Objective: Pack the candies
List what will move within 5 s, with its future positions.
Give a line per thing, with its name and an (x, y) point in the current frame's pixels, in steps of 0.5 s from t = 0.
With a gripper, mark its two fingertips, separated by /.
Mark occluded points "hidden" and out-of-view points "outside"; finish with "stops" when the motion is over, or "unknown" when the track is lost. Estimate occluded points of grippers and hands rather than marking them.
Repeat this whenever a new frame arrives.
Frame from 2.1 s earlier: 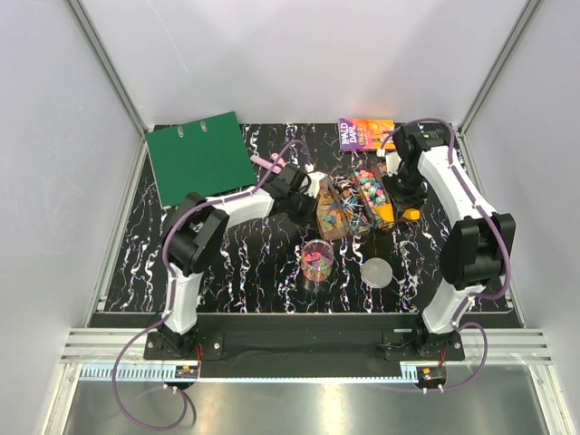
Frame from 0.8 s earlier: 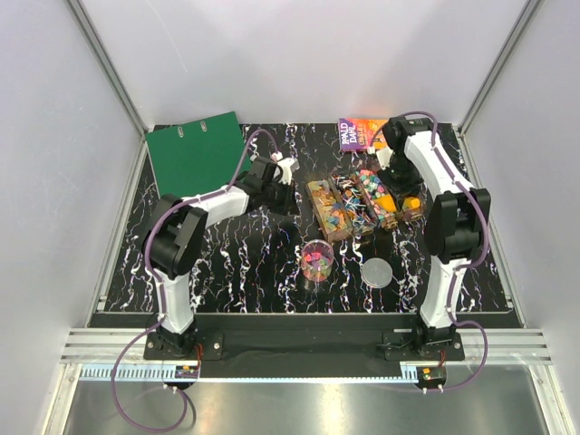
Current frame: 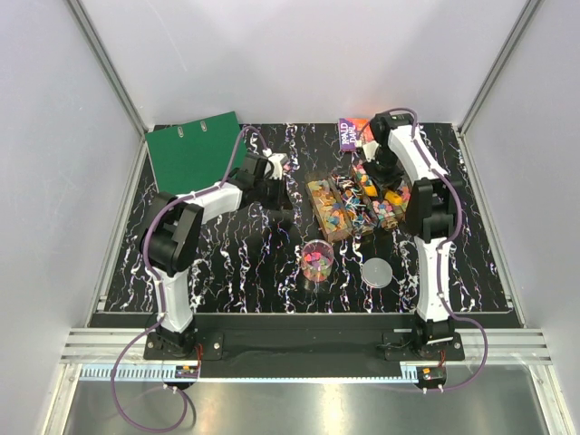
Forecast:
yellow plastic scoop: (379, 191) (378, 196) (380, 203) (375, 198) (374, 196) (373, 195) stops
robot's left gripper: (291, 208)/(292, 208) (288, 211)/(289, 212) (279, 212)/(281, 212) (275, 207)/(277, 208) (272, 211)/(274, 212) (271, 211)/(273, 211) (272, 206)/(274, 207) (273, 207)/(274, 207) (277, 216)/(279, 216) (281, 215)/(282, 216) (285, 212)/(286, 213)
robot's right gripper: (382, 200)/(388, 198) (380, 206)/(385, 204) (382, 215)/(388, 213) (377, 209)/(382, 207) (376, 208)/(381, 207) (373, 206)/(379, 204) stops

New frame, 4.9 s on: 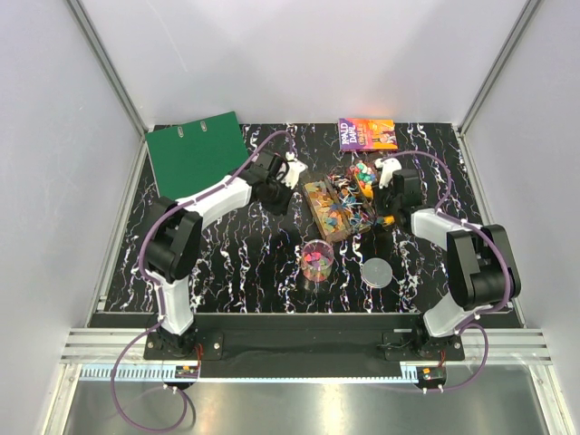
yellow plastic scoop: (372, 192) (373, 180) (374, 160) (372, 168) (360, 209) (352, 245) (355, 262) (358, 266) (360, 260) (361, 254) (358, 252)
portion of colourful star candies: (364, 173) (364, 159) (362, 136) (359, 146) (344, 197) (337, 238) (337, 255) (339, 262) (341, 258) (341, 253) (338, 251)
robot's left gripper: (285, 213)/(285, 213) (278, 204)/(279, 204) (268, 198)/(269, 199) (255, 203)/(256, 203) (243, 205)/(244, 206) (241, 206)/(242, 206) (241, 206)/(242, 206) (242, 207)/(243, 208) (242, 205)/(255, 213) (244, 203)/(258, 211) (245, 199)/(259, 206)
robot's right gripper: (374, 203)/(380, 202) (375, 180)/(381, 178) (373, 169)/(379, 167) (375, 179)/(382, 175) (370, 228)/(374, 221) (367, 260)/(370, 252) (369, 273)/(371, 265) (372, 276)/(373, 269) (375, 265)/(376, 257) (377, 261)/(377, 254) (377, 256)/(377, 248)

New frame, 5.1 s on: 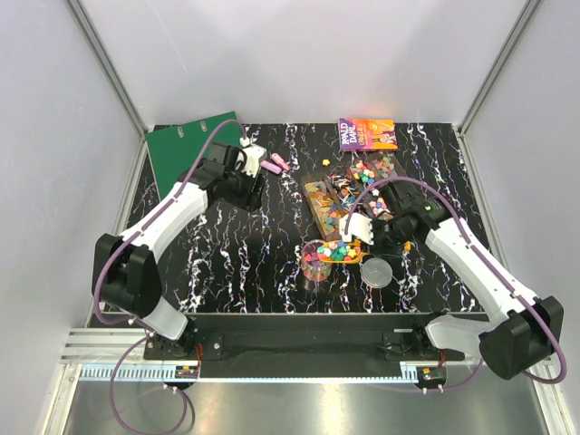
yellow plastic scoop: (357, 251) (354, 250) (357, 249) (353, 246) (350, 242) (349, 237) (340, 224) (323, 212) (317, 187) (342, 176) (370, 184)
portion of colourful star candies: (337, 251) (333, 252) (332, 252) (328, 252) (324, 254) stops
robot's left gripper: (245, 198)/(260, 205) (244, 199)/(259, 206) (244, 199)/(259, 206) (244, 197)/(260, 204) (243, 196)/(259, 203) (242, 195)/(257, 201) (256, 188)/(258, 189) (282, 181)/(282, 181) (290, 181)/(290, 181) (292, 133)/(297, 136) (277, 195)/(277, 195)
robot's right gripper: (376, 254)/(376, 247) (376, 253)/(375, 246) (379, 250)/(378, 242) (374, 246)/(373, 239) (375, 241)/(374, 234) (375, 235)/(374, 228) (368, 223)/(368, 216) (344, 218)/(346, 210) (328, 191)/(331, 183) (345, 170)/(349, 163) (383, 203)/(389, 198)

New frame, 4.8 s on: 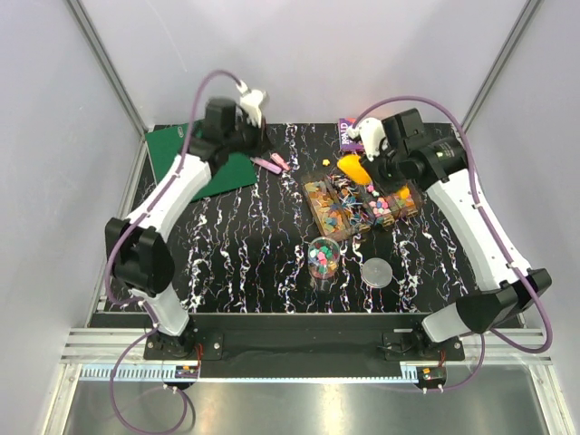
yellow plastic scoop: (367, 174) (374, 197) (373, 199) (377, 213) (374, 212) (370, 211) (370, 212) (376, 212) (374, 211) (366, 203) (361, 199)
portion of small lollipops: (345, 193) (345, 193) (345, 193) (345, 193) (345, 193) (346, 192) (347, 192) (350, 191) (347, 190) (345, 184) (344, 181)
robot's left gripper: (274, 146)/(274, 146) (294, 204)/(294, 204) (305, 210)/(305, 210) (312, 222)/(312, 222) (319, 231)/(319, 231) (320, 232)/(320, 232) (331, 233)/(331, 233) (331, 230)/(331, 230) (307, 219)/(307, 219) (302, 216)/(302, 216) (300, 217)/(300, 217)
robot's right gripper: (377, 187)/(383, 181) (381, 203)/(386, 198) (382, 206)/(387, 201) (386, 218)/(391, 214) (381, 216)/(386, 212) (377, 219)/(382, 215) (379, 220)/(384, 216) (387, 223)/(393, 219) (384, 222)/(390, 218) (378, 216)/(383, 212) (369, 209)/(373, 205)

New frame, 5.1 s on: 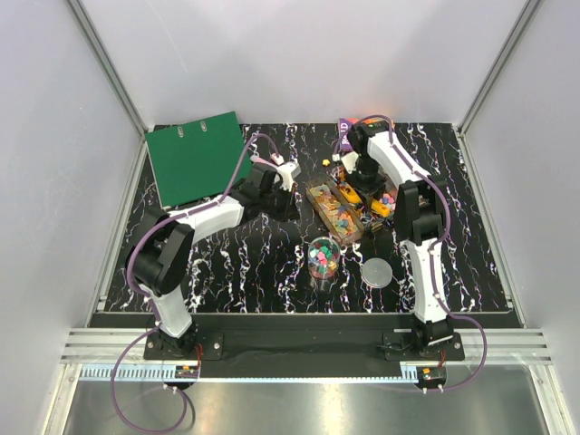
yellow plastic scoop: (361, 198) (357, 198) (352, 196) (352, 196) (351, 196) (349, 195) (349, 194) stops
robot's left gripper: (299, 217)/(299, 217) (289, 221)/(289, 221) (281, 223)/(281, 223) (278, 224)/(278, 224) (274, 227)/(274, 227) (273, 227)/(273, 227) (273, 227)/(273, 227) (272, 227)/(272, 227) (268, 231)/(268, 231) (261, 232)/(261, 232) (261, 229)/(261, 229)
robot's right gripper: (369, 210)/(373, 207) (359, 209)/(363, 206) (357, 209)/(362, 207) (362, 212)/(368, 210) (358, 208)/(363, 205) (356, 208)/(361, 206) (355, 207)/(360, 205) (355, 206)/(360, 203) (354, 205)/(359, 202) (356, 206)/(361, 203) (352, 200)/(357, 197)

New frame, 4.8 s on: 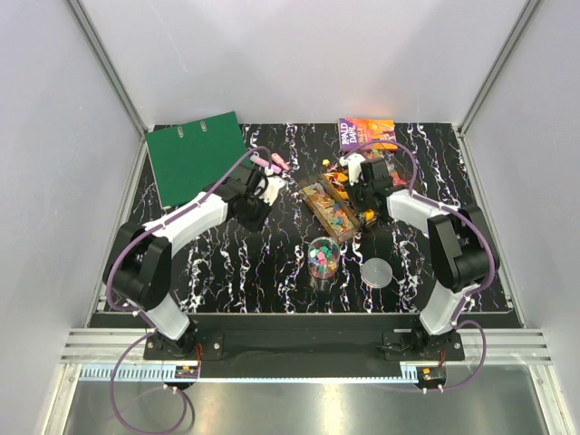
yellow plastic scoop: (347, 192) (346, 186) (349, 186) (353, 195) (359, 213) (368, 247) (372, 256) (368, 245) (368, 238) (360, 218) (337, 189)
portion of small lollipops: (338, 179) (336, 173) (341, 174) (344, 187) (350, 209) (359, 248) (362, 259) (349, 250) (326, 256) stops
robot's left gripper: (261, 229)/(261, 229) (261, 229)/(261, 229) (259, 228)/(259, 228) (259, 223)/(259, 223) (258, 212)/(258, 212) (243, 206)/(243, 206) (244, 212)/(244, 212) (242, 214)/(242, 214) (243, 212)/(247, 213) (273, 185)/(273, 185) (304, 194)/(304, 194)
robot's right gripper: (353, 204)/(358, 201) (352, 197)/(357, 194) (354, 196)/(359, 193) (363, 188)/(369, 184) (369, 230)/(373, 224) (388, 262)/(388, 254) (391, 260)/(391, 252) (386, 245)/(385, 237) (389, 236)/(388, 228) (383, 221)/(383, 213) (351, 197)/(353, 189)

